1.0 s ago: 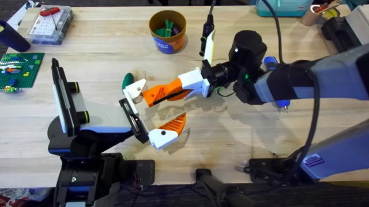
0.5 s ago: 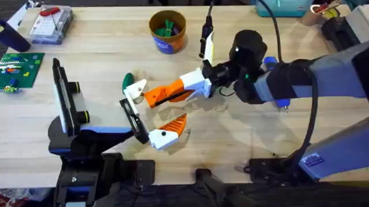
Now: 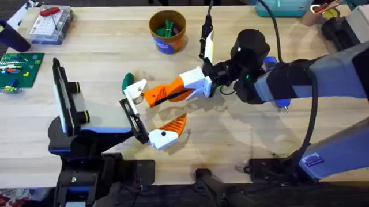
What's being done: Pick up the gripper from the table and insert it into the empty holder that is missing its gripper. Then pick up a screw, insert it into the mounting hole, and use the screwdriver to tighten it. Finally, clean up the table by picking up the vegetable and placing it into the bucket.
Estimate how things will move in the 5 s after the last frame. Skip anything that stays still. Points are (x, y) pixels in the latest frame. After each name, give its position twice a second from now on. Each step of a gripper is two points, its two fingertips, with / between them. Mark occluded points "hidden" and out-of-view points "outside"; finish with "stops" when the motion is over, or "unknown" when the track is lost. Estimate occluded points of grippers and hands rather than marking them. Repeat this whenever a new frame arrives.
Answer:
orange gripper finger: (161, 95) (160, 93) (159, 94) (159, 94) (158, 93) (155, 93) (153, 91) (151, 90) stops
robot's right gripper: (170, 95)/(170, 95) (169, 93)/(169, 93) (168, 93)/(168, 93) (168, 94)/(168, 94) (166, 93)/(166, 93) (162, 93)/(162, 93) (161, 92)/(161, 92) (157, 89)/(157, 89) stops

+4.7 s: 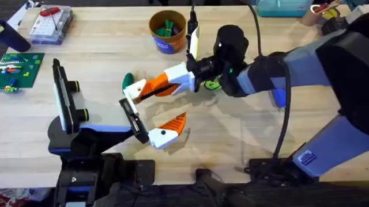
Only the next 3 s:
robot's right gripper: (155, 90)/(155, 90) (155, 90)/(155, 90) (150, 85)/(158, 100) (150, 85)/(158, 100) (155, 80)/(163, 98) (191, 62)/(195, 79) (227, 76)/(242, 87)

